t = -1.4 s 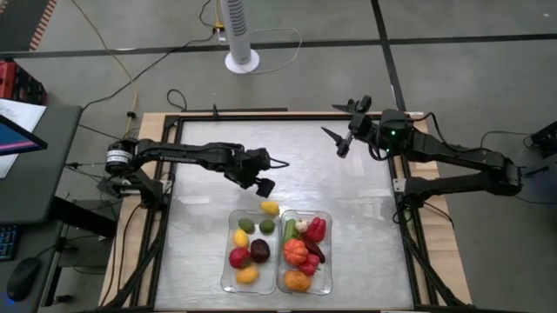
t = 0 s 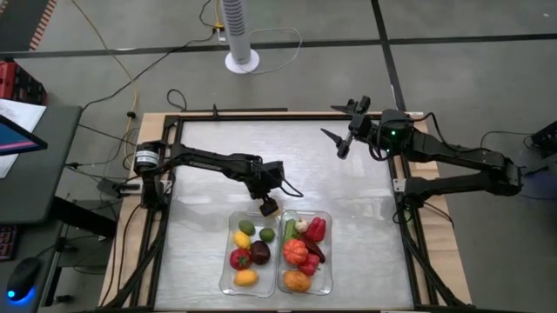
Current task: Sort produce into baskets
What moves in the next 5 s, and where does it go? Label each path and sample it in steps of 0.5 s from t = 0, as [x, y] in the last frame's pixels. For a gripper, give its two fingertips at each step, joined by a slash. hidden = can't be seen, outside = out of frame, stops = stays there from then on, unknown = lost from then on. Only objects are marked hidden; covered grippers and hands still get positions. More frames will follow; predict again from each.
yellow lemon: [271, 208] [269, 200] [270, 198] [269, 199] [272, 190] [264, 213] [256, 236] stops
robot's left gripper: [265, 197]/[271, 210] [264, 195]/[270, 207] [265, 196]/[269, 204] [266, 197]/[268, 203] [268, 188]/[270, 195] [253, 219]/[256, 228] [250, 209]/[253, 224] [255, 174]/[256, 185] [239, 163]/[241, 170] [224, 162]/[225, 168] [215, 157]/[216, 160]
robot's right gripper: [321, 128]/[332, 106] [321, 128]/[332, 106] [321, 128]/[332, 106] [321, 128]/[332, 106] [321, 129]/[332, 107] [321, 129]/[332, 107] [321, 129]/[332, 107] [329, 119]/[339, 100] [351, 111]/[361, 98] [347, 138]/[356, 128] [343, 166]/[351, 153]

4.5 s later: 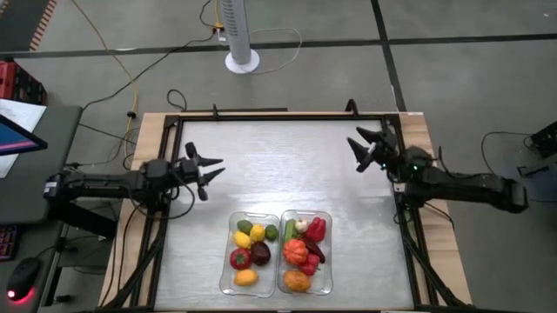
robot's left gripper: [224, 162]/[225, 168] [215, 157]/[216, 160] [212, 155]/[212, 155] [215, 159]/[215, 159] stops
robot's right gripper: [347, 138]/[356, 128] [343, 166]/[351, 153] [344, 166]/[351, 154] [345, 159]/[354, 148] stops

